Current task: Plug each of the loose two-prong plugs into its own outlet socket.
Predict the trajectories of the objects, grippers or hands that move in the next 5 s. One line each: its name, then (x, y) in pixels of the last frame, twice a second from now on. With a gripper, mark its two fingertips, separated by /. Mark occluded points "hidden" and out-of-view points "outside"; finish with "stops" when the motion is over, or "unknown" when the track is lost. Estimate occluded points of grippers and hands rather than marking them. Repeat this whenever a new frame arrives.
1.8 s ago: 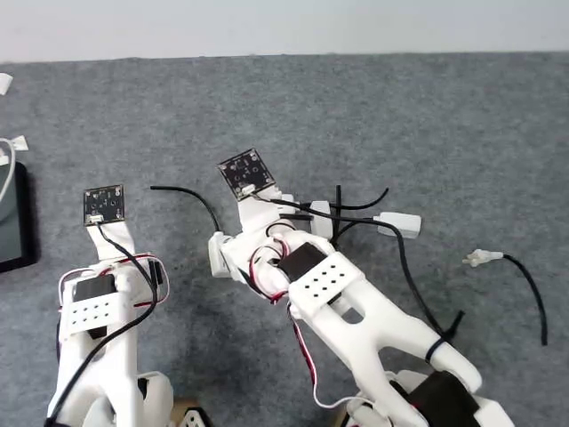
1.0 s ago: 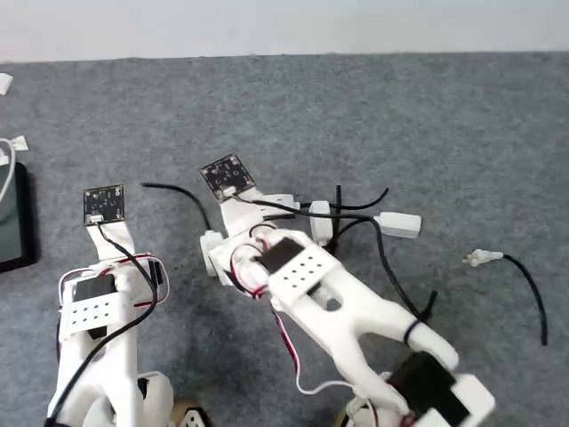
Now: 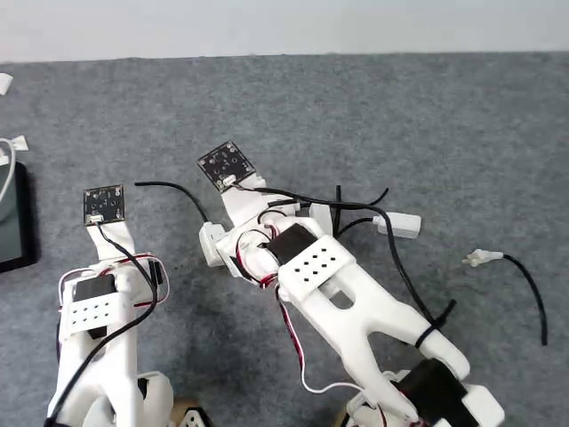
white two-prong plug with black cord: (236, 230) (232, 226) (228, 227) (226, 228) (226, 227) (225, 225) (224, 227) (223, 229) hidden (298, 285) (299, 283)
right gripper: (218, 252)/(229, 238) (217, 251)/(228, 237) (215, 253)/(225, 238) (213, 254)/(224, 239) (214, 253)/(223, 239) (214, 251)/(224, 237) (214, 253)/(223, 239) (214, 256)/(224, 242) (245, 287)/(254, 273) (281, 304)/(293, 293) (291, 290)/(308, 281)

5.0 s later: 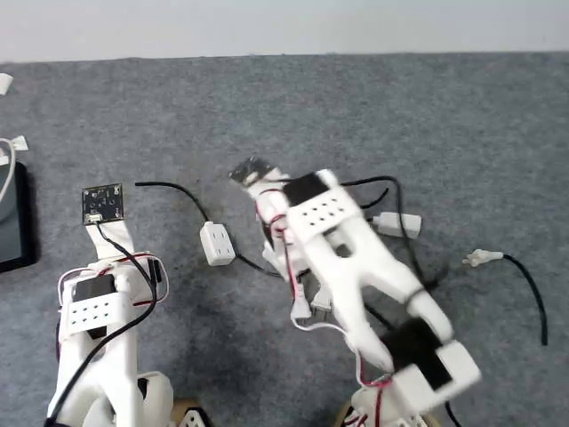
white two-prong plug with black cord: (299, 283) (304, 281) (304, 281) (299, 281) (295, 280) (296, 281) (297, 281) (293, 281) (288, 281) stops
right gripper: (291, 290)/(308, 281) (307, 285)/(325, 256) (300, 283)/(316, 270) (294, 284)/(309, 272) (290, 286)/(303, 273) (290, 286)/(303, 274) (290, 286)/(303, 275) (289, 285)/(302, 273) (287, 284)/(301, 270) (285, 282)/(300, 267) (278, 286)/(291, 275)

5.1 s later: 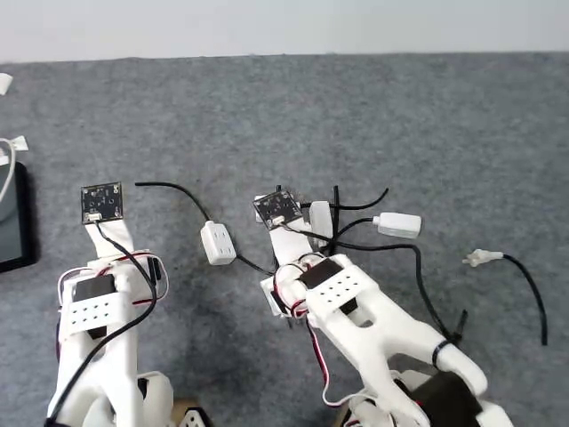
white two-prong plug with black cord: (284, 280) (284, 282) (284, 284) (283, 281) (248, 249) (205, 234) (221, 237) (237, 241) (239, 233) (235, 226) (221, 228)
left gripper: (122, 278)/(153, 267) (122, 278)/(153, 267) (122, 278)/(153, 267) (122, 278)/(153, 267) (126, 282)/(156, 274) (135, 288)/(162, 284) (142, 287)/(167, 285) (150, 286)/(173, 285) stops
right gripper: (276, 287)/(290, 277) (277, 291)/(290, 281) (277, 295)/(291, 285) (277, 291)/(290, 282) (250, 269)/(262, 258) (217, 267)/(228, 254) (222, 262)/(234, 250) (227, 258)/(239, 245) (224, 246)/(238, 233) (225, 242)/(240, 231) (212, 244)/(226, 231)

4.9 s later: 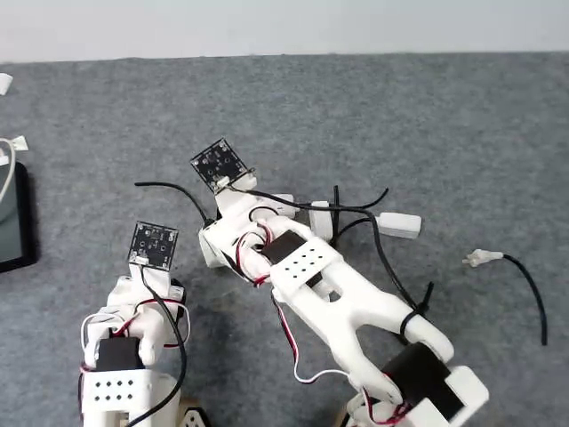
white two-prong plug with black cord: (222, 228) (217, 227) (212, 227) (207, 226) (207, 224) (226, 246) (257, 288) (265, 293) (262, 293) (263, 294) (236, 267)
right gripper: (212, 244)/(227, 231) (209, 243)/(223, 230) (205, 243)/(218, 230) (201, 242)/(214, 229) (206, 247)/(220, 234) (228, 268)/(240, 256) (255, 301)/(268, 290) (260, 303)/(273, 293) (257, 302)/(269, 292) (258, 304)/(270, 294) (240, 287)/(252, 275)

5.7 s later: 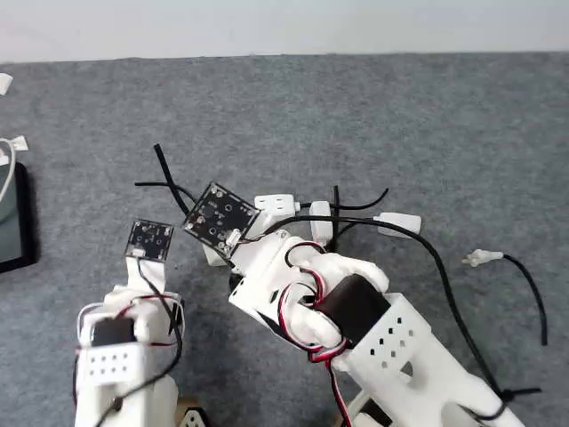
white two-prong plug with black cord: (199, 229) (205, 251) (210, 270) hidden (229, 232) (225, 223) (220, 223) (217, 225) (214, 226) (215, 227) (219, 230)
left gripper: (150, 300)/(173, 302) (159, 302)/(179, 307) (168, 305)/(185, 312) (169, 305)/(185, 313) (150, 293)/(172, 297) stops
right gripper: (214, 262)/(226, 250) (205, 279)/(216, 265) (199, 290)/(209, 276) (204, 278)/(215, 264) (218, 251)/(231, 238) (214, 241)/(228, 229) (210, 241)/(223, 229) (206, 242)/(219, 229) (203, 243)/(216, 230) (203, 245)/(217, 231) (209, 250)/(222, 236)

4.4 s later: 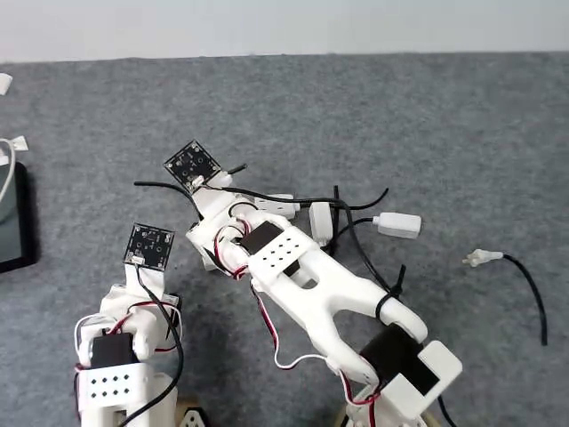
white outlet socket with black cord: (207, 238) (212, 238) (212, 238) (212, 238) (211, 237) (212, 235) (252, 217) (373, 161) hidden (567, 289) (567, 289)
white two-prong plug with black cord: (213, 226) (220, 230) (218, 230) (217, 230) (223, 233) (236, 236) (248, 228) hidden hidden hidden hidden
left gripper: (149, 293)/(172, 297) (149, 293)/(172, 297) (148, 293)/(170, 297) (146, 294)/(169, 298) (145, 294)/(168, 298) (143, 294)/(166, 298) (143, 294)/(166, 298) (143, 294)/(166, 298) (143, 294)/(166, 298) (143, 294)/(188, 300) (145, 262)/(198, 278)
right gripper: (202, 244)/(215, 230) (209, 249)/(222, 236) (207, 252)/(220, 238) (206, 254)/(219, 241) (206, 256)/(219, 243) (211, 256)/(223, 243) (255, 235)/(269, 225) (378, 179)/(397, 176) outside outside outside

